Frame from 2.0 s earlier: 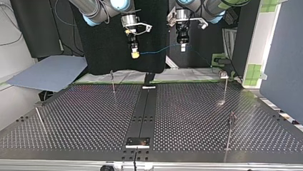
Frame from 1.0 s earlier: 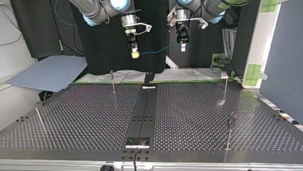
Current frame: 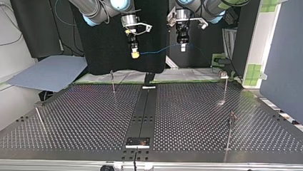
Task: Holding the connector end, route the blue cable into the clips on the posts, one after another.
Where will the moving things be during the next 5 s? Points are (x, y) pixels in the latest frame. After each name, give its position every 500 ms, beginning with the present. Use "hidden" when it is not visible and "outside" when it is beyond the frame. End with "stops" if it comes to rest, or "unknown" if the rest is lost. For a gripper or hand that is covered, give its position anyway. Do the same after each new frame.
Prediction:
blue cable: (185, 45) (185, 45) (185, 45) (185, 45) (185, 45) (186, 45) (186, 42) (186, 41) (185, 41) (185, 45) (192, 56)
robot's left gripper: (182, 49) (182, 49) (182, 49) (182, 49) (182, 49) (182, 49) (182, 46) (183, 44) (180, 45) (187, 47) (196, 60)
robot's right gripper: (136, 54) (136, 54) (136, 54) (136, 54) (136, 54) (136, 49) (136, 49) (136, 49) (135, 53) (137, 65) (140, 73)

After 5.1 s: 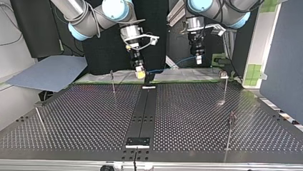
blue cable: (193, 57) (204, 72) (210, 80) (216, 88) (225, 95) (229, 107) (229, 111) (229, 112) (228, 120) stops
robot's left gripper: (198, 61) (215, 76) (225, 82) (233, 93) (247, 101) (249, 113) (250, 117) (248, 122) (248, 128) (248, 134) (249, 136)
robot's right gripper: (141, 73) (150, 80) (156, 87) (160, 94) (172, 99) (177, 108) (172, 111) (171, 112) (168, 115) (162, 119) (160, 126)

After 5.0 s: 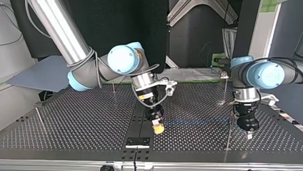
robot's left gripper: (249, 136) (247, 135) (248, 130) (242, 124) (234, 108) (240, 103) (244, 103) (239, 104) (236, 102) (234, 106) (234, 106)

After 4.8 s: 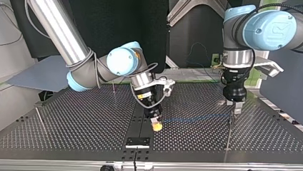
robot's left gripper: (233, 106) (235, 106) (233, 104) (217, 103) (210, 113) (209, 120) (211, 123) (211, 125) (212, 124) (204, 119) (189, 110)
robot's right gripper: (159, 123) (158, 123) (158, 123) (159, 122) (159, 123) (158, 123) (157, 123) (157, 123) (157, 123) (154, 120) (146, 110)

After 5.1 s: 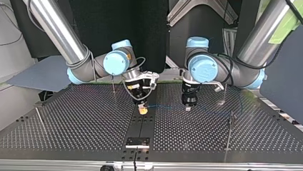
blue cable: (218, 112) (217, 107) (215, 108) (213, 109) (212, 108) (210, 106) (208, 104) (204, 103) (200, 102) (196, 101) (193, 101)
robot's left gripper: (187, 108) (179, 99) (171, 86) (164, 79) (161, 74) (155, 68) (150, 62) (144, 61) (142, 62) (139, 58) (136, 59)
robot's right gripper: (144, 107) (139, 98) (140, 87) (137, 78) (130, 75) (128, 68) (122, 62) (116, 60) (108, 61) (105, 62) (103, 62)

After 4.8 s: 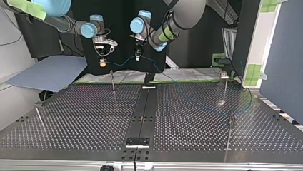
blue cable: (195, 102) (190, 101) (187, 100) (185, 98) (183, 97) (182, 97) (182, 94) (183, 92) (183, 91) (183, 93) (183, 95)
robot's left gripper: (137, 58) (133, 59) (128, 64) (121, 72) (119, 72) (121, 74) (121, 70) (122, 66) (118, 61) (115, 65) (118, 69)
robot's right gripper: (104, 62) (100, 63) (97, 66) (90, 66) (86, 68) (82, 70) (83, 70) (85, 67) (88, 64) (88, 64) (88, 67)

